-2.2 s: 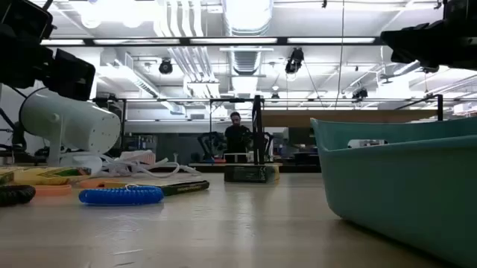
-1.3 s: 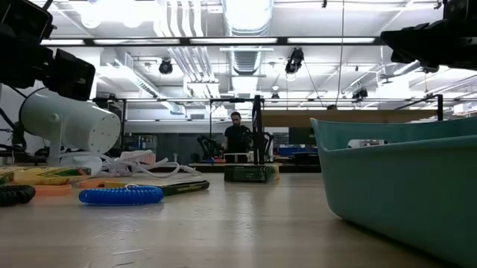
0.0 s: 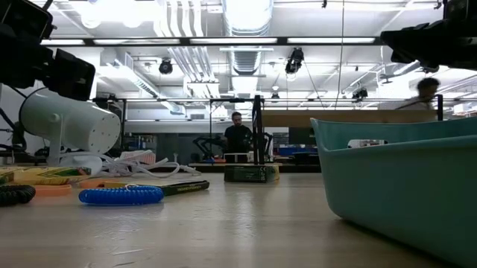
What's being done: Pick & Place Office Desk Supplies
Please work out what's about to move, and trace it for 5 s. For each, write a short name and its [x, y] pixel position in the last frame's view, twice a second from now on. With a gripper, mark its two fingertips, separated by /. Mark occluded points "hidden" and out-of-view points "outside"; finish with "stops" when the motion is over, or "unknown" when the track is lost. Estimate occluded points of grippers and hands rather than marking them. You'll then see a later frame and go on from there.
robot's left gripper: [84, 70]/[49, 56] [84, 70]/[49, 56] [80, 91]/[44, 82] [84, 71]/[50, 55] [101, 68]/[84, 50] [132, 62]/[119, 51] [129, 78]/[117, 66] [115, 97]/[113, 84] [101, 102]/[108, 85] [101, 131]/[112, 123] [101, 164]/[117, 162]

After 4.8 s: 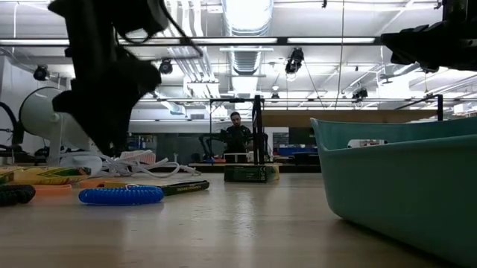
orange silicone wristband: [98, 183] [98, 183] [98, 183] [98, 183] [127, 148] [177, 90] [235, 25] [300, 10] [357, 3] [372, 28] [405, 106]
robot's left gripper: [107, 154]/[121, 152] [102, 171]/[118, 170] [106, 182]/[116, 183] [102, 188]/[111, 188] [111, 185]/[112, 185] [181, 100]/[181, 100] [236, 9]/[236, 8] outside outside outside [407, 88]/[407, 87]

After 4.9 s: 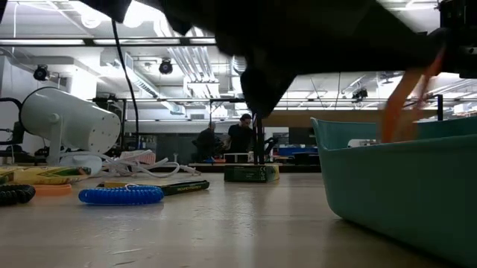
orange silicone wristband: [410, 100] [385, 126] [373, 135] [394, 123] hidden hidden hidden hidden hidden hidden hidden
robot's left gripper: [425, 62]/[425, 62] [377, 127]/[378, 125] [367, 136]/[383, 123] [391, 102]/[421, 72] [386, 107]/[414, 80] [359, 84]/[381, 52] [194, 85]/[203, 63] [80, 137]/[99, 135] [54, 177]/[73, 180] [48, 201]/[65, 204] [58, 202]/[59, 203]

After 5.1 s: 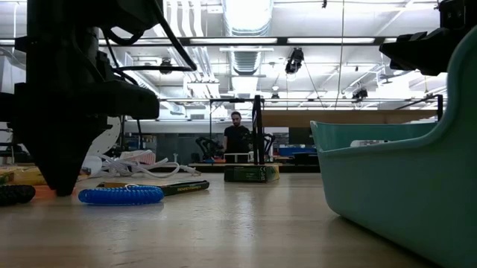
orange silicone wristband: [48, 191] [127, 119] [204, 56] [277, 29] [349, 3] [405, 44] [376, 114] [358, 142] hidden hidden hidden
teal plastic basket: [414, 179] [414, 179] [414, 179] [414, 179] [414, 179] [414, 179] [414, 179] [413, 178] [412, 172] [411, 167] [410, 164]
robot's left gripper: [59, 198]/[60, 198] [124, 126]/[124, 126] [221, 4]/[221, 4] outside outside outside [389, 83]/[389, 83] [368, 121]/[373, 117] [362, 125]/[390, 104] [384, 90]/[426, 47] [325, 59]/[351, 15]

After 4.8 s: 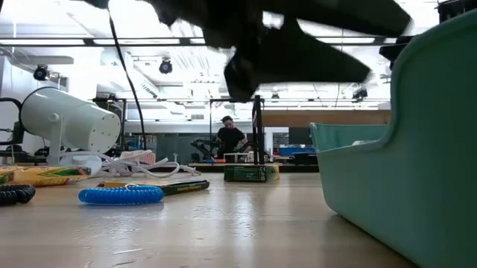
robot's left gripper: [366, 72]/[402, 26] [260, 92]/[285, 62] [100, 138]/[119, 131] outside outside outside outside outside outside outside outside

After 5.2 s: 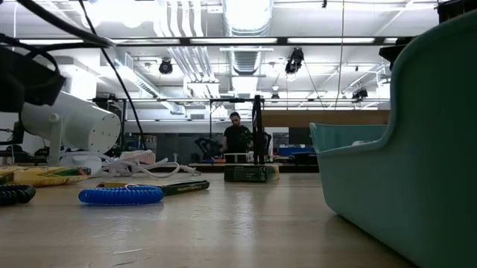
orange silicone wristband: hidden hidden hidden hidden hidden hidden hidden [47, 108] [150, 40] hidden hidden
robot's left gripper: outside outside outside outside outside outside outside [77, 97]/[77, 97] outside outside outside

